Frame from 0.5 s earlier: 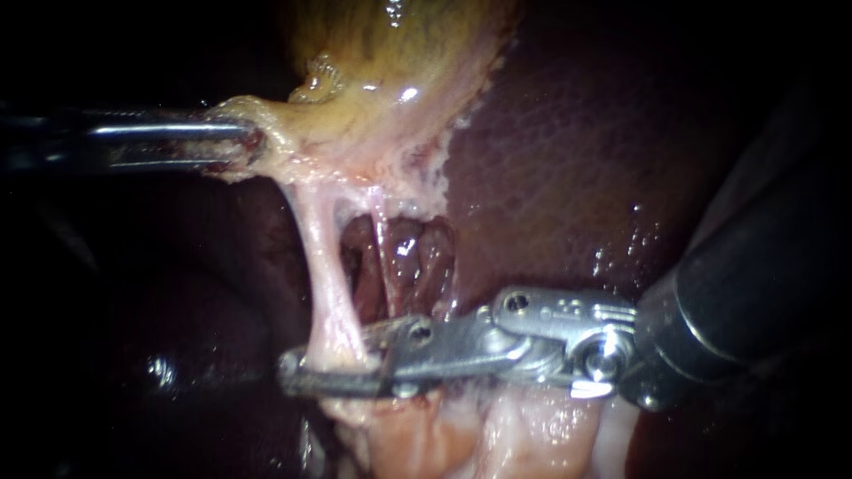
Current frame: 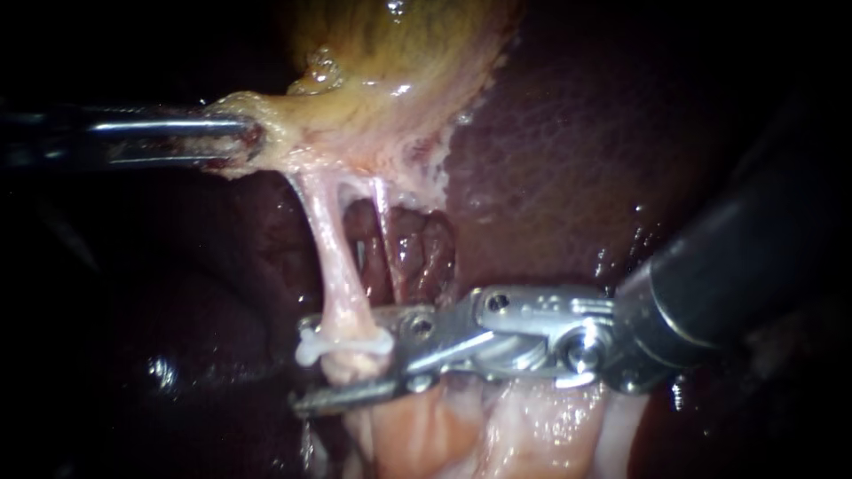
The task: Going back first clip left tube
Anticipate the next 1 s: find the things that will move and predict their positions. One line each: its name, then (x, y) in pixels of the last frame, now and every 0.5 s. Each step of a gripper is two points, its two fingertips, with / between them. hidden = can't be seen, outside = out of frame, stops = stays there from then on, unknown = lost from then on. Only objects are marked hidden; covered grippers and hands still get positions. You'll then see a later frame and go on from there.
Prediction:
white surgical clip: (342, 346) (346, 323) (346, 323)
right gripper: (301, 323)/(293, 407) (357, 242)/(346, 323) (505, 228)/(507, 314)

